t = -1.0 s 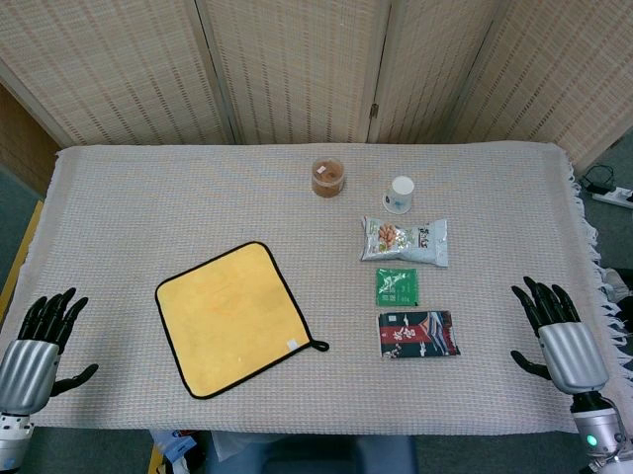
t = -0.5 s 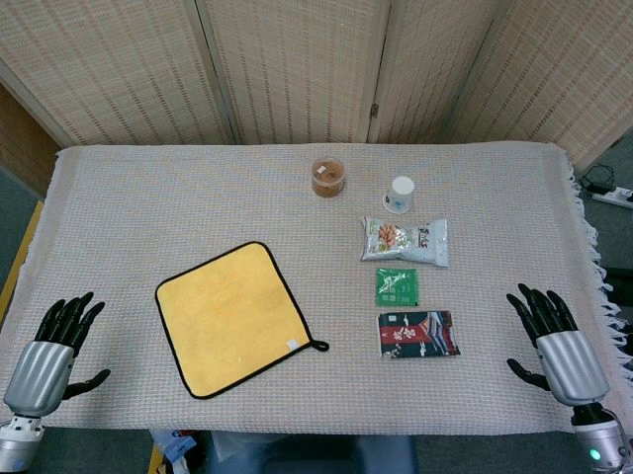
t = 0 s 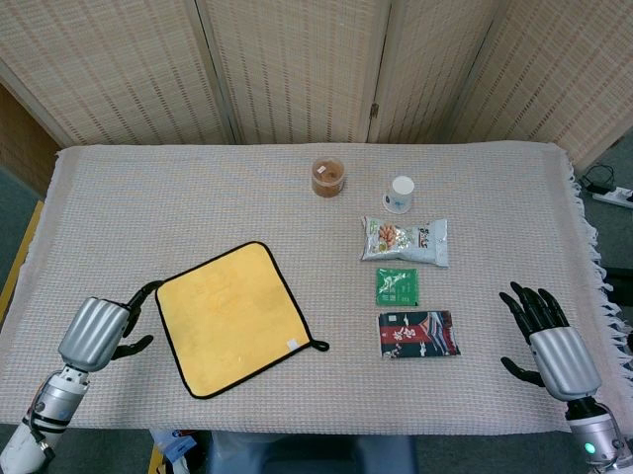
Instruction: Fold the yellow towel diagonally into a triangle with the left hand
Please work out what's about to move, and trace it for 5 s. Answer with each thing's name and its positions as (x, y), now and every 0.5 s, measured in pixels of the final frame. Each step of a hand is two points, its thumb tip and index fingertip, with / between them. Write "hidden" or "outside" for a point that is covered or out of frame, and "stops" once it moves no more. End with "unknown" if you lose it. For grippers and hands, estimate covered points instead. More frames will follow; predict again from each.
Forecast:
left robot hand: (151, 338)/(161, 283) (215, 307)/(227, 279) (243, 278)/(255, 258) (248, 261)/(258, 241) (250, 256)/(260, 237) (252, 255)/(261, 237) (252, 256)/(260, 237) (248, 256)/(255, 241) (251, 255)/(255, 244) (252, 265)/(254, 257) (234, 297)/(236, 289)
right robot hand: (502, 359)/(500, 293) (511, 356)/(513, 290) (527, 355)/(534, 287) (549, 347)/(566, 281) (554, 347)/(573, 281) (556, 348)/(575, 282) (559, 350)/(580, 284) (561, 350)/(582, 285) (561, 351)/(582, 285) (552, 353)/(570, 286) (539, 358)/(552, 291)

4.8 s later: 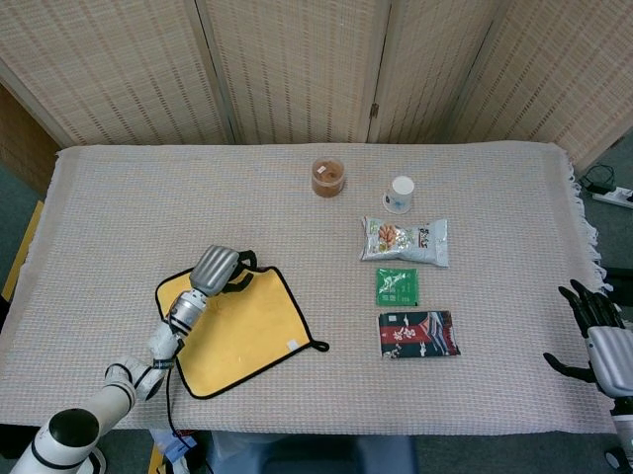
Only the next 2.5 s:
yellow towel with black trim: (231, 325) (227, 335) (223, 340) (222, 341) stops
left robot hand: (251, 276)/(253, 268) (214, 321)/(216, 314) (208, 355)/(211, 349) (205, 370)/(208, 364) (202, 386)/(204, 379) (197, 394)/(206, 370)
right robot hand: (544, 355)/(559, 287) (532, 362)/(543, 294) (528, 369)/(537, 300) (525, 373)/(533, 305) (521, 376)/(528, 308) (520, 376)/(528, 308)

